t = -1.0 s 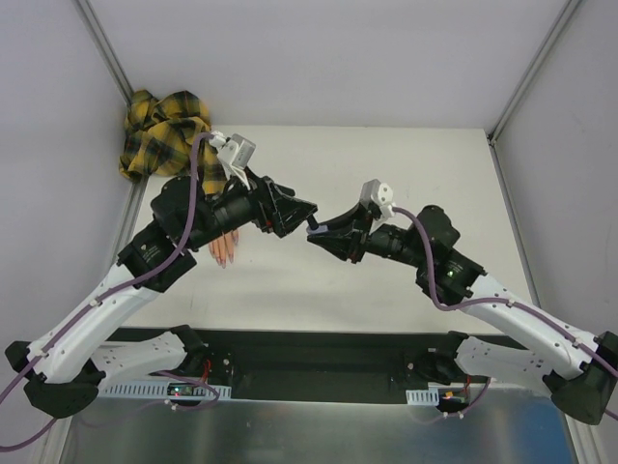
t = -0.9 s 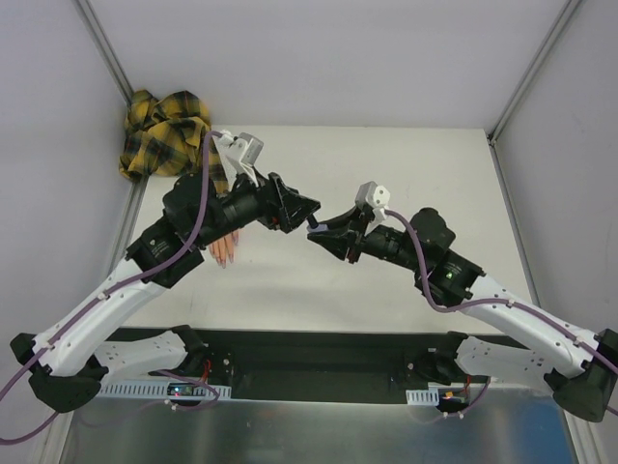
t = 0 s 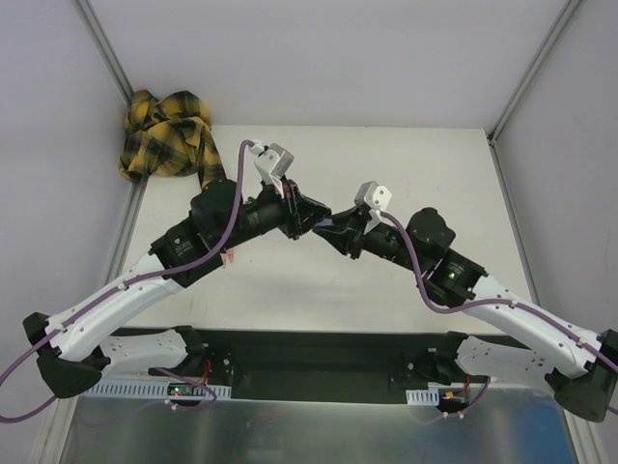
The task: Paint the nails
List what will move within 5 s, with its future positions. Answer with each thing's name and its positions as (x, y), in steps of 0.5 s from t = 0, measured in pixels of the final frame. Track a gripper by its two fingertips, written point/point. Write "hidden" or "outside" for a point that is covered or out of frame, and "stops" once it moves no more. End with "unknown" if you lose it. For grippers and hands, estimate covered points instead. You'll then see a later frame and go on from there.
purple nail polish bottle with black cap: (323, 220) (314, 252) (313, 237) (319, 222) (324, 229) (323, 246) (317, 242) (316, 240) (315, 239) (314, 236) (316, 223)
robot's left gripper: (329, 208)/(332, 211) (322, 242)/(320, 253) (294, 203)/(311, 215) (312, 208)/(323, 213) (326, 221)/(328, 224) (323, 238)/(323, 266) (302, 206)/(318, 229) (311, 223)/(317, 230) (317, 232)/(321, 236) (318, 232)/(321, 234) (313, 212)/(316, 214)
robot's right gripper: (313, 227)/(316, 221) (308, 267)/(307, 259) (306, 243)/(308, 236) (312, 223)/(316, 217) (315, 233)/(318, 226) (313, 261)/(311, 254) (309, 251)/(309, 244) (309, 248)/(310, 241) (309, 246)/(310, 240) (308, 250)/(314, 228) (336, 224)/(358, 201)

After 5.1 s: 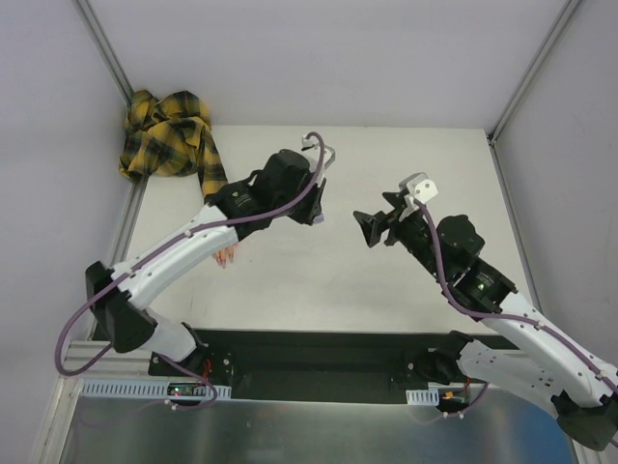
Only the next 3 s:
purple nail polish bottle with black cap: (318, 217) (329, 203) stops
robot's left gripper: (317, 208)/(320, 210) (334, 193)/(337, 195) (335, 197)/(338, 198) (333, 196)/(336, 197) (334, 198)/(337, 199) (326, 196)/(341, 202) (302, 173)/(324, 184)
robot's right gripper: (355, 211)/(383, 194) (397, 203)/(431, 198) (397, 202)/(430, 197) (395, 202)/(428, 198) (394, 203)/(426, 198) (392, 206)/(424, 200) (404, 229)/(438, 224)

